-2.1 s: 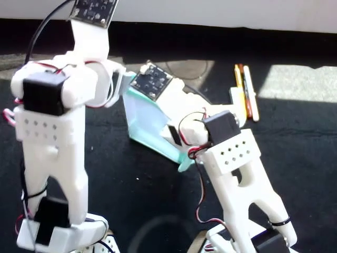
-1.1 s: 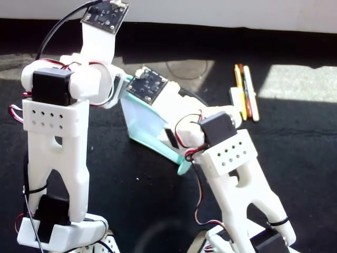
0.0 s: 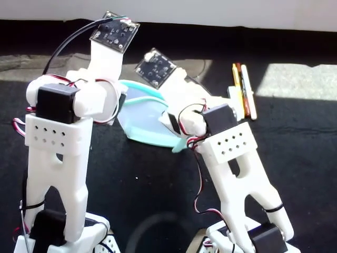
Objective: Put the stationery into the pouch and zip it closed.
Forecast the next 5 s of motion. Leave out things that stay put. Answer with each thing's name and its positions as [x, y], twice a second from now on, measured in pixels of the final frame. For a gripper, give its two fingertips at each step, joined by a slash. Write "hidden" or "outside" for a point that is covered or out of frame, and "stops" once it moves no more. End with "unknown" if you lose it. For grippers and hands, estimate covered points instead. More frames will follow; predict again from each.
green and white glue stick: hidden hidden hidden hidden [235, 196] [234, 196] [232, 197] [234, 191] [237, 182] stops
left gripper: [112, 93]/[116, 92] [117, 93]/[121, 91] [120, 87]/[124, 85] [119, 89]/[123, 88] [119, 91]/[123, 89] stops
right gripper: [163, 111]/[167, 108] [166, 115]/[172, 111] [177, 99]/[188, 96] [198, 107]/[212, 105] [232, 126]/[250, 125] [226, 168]/[246, 166] [226, 183]/[240, 181] [228, 177]/[239, 175] [230, 169]/[241, 167] [230, 168]/[240, 165] [229, 168]/[239, 165]

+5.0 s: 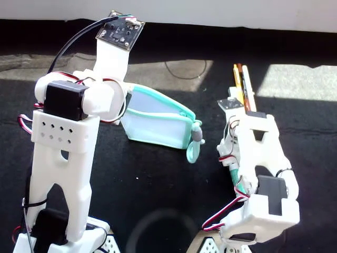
green and white glue stick: [237, 181] [243, 150] [215, 123] [178, 96] [150, 82] [155, 116] [156, 134] stops
right gripper: [229, 168]/[239, 165] [236, 137]/[248, 136] [207, 112]/[221, 109] [169, 88]/[185, 83] [140, 71]/[159, 64] [150, 81]/[176, 73] [205, 67]/[228, 65] [237, 71]/[253, 72] [232, 97]/[246, 97] [226, 101]/[241, 98] [227, 104]/[239, 101]

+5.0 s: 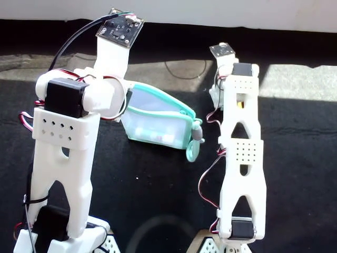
pale blue eraser: hidden hidden hidden hidden [222, 171] [221, 170] [221, 170] [225, 159] [227, 117] [195, 72] [153, 77]
right gripper: [227, 104]/[239, 101] [229, 109]/[240, 106] [231, 114]/[242, 111] [226, 151]/[237, 148] [217, 175]/[230, 172] [215, 172]/[230, 168] [215, 164]/[229, 161] [219, 150]/[230, 148] [221, 106]/[236, 105] [187, 64]/[205, 60] [143, 73]/[159, 66]

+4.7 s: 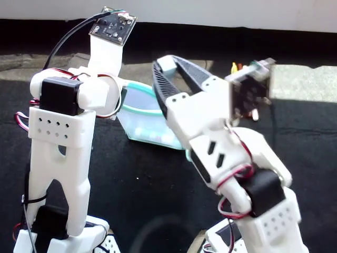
pale blue eraser: [166, 67] [145, 84] [147, 112] [148, 135] stops
yellow pen: [237, 90] [237, 90] [237, 90] hidden [237, 90] hidden hidden hidden [224, 106] [232, 101] [240, 140]
right gripper: [155, 63]/[172, 56] [135, 79]/[150, 73] [148, 71]/[165, 63] [194, 45]/[216, 40] [240, 86]/[253, 86] [234, 92]/[246, 91] [231, 98]/[240, 96] [227, 103]/[234, 102] [223, 109]/[229, 107] [231, 104]/[236, 102] [239, 144]/[244, 142]

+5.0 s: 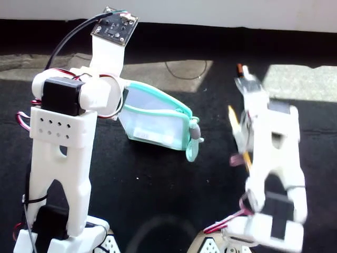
yellow pen: [240, 140] [238, 157] [235, 174] [234, 176] [235, 176] [235, 137] [235, 88] [216, 72] [193, 63] [178, 74] [167, 97]
left gripper: [116, 90]/[120, 88] [116, 90]/[120, 88] [116, 90]/[120, 88] [116, 90]/[120, 88] [116, 90]/[120, 88] [120, 88]/[124, 87] [124, 87]/[129, 85] stops
right gripper: [239, 144]/[244, 142] [234, 153]/[242, 149] [229, 161]/[239, 157] [224, 159]/[231, 156] [224, 157]/[229, 155] [229, 120]/[239, 117] [236, 74]/[250, 70] [218, 54]/[234, 50] [194, 40]/[210, 37] [187, 36]/[205, 32] [191, 38]/[214, 33]

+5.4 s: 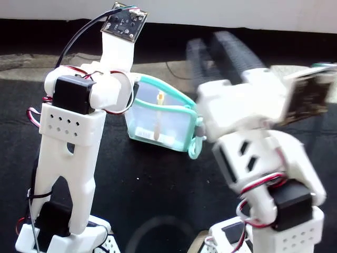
translucent teal zip pouch: [161, 113] [161, 113] [165, 115] [170, 116] [167, 115] [163, 114] stops
yellow pen: [159, 116] [159, 116] [167, 124] [176, 131] [174, 130] stops
brown and black marker: hidden [244, 91] [242, 91] [239, 91] [243, 79] [249, 64] [245, 100] [241, 135] [237, 170] [238, 166] [239, 162]
left gripper: [126, 85]/[131, 83] [126, 85]/[131, 83] [133, 88]/[137, 87] [139, 91]/[143, 90] [135, 89]/[139, 88] [129, 86]/[133, 84] stops
right gripper: [195, 41]/[220, 33] [255, 89]/[273, 92] [246, 91]/[261, 93] [236, 94]/[249, 93] [240, 82]/[249, 81] [246, 67]/[253, 67] [242, 94]/[251, 93] [238, 120]/[249, 119] [234, 146]/[247, 145] [234, 143]/[243, 142] [236, 141]/[242, 141]

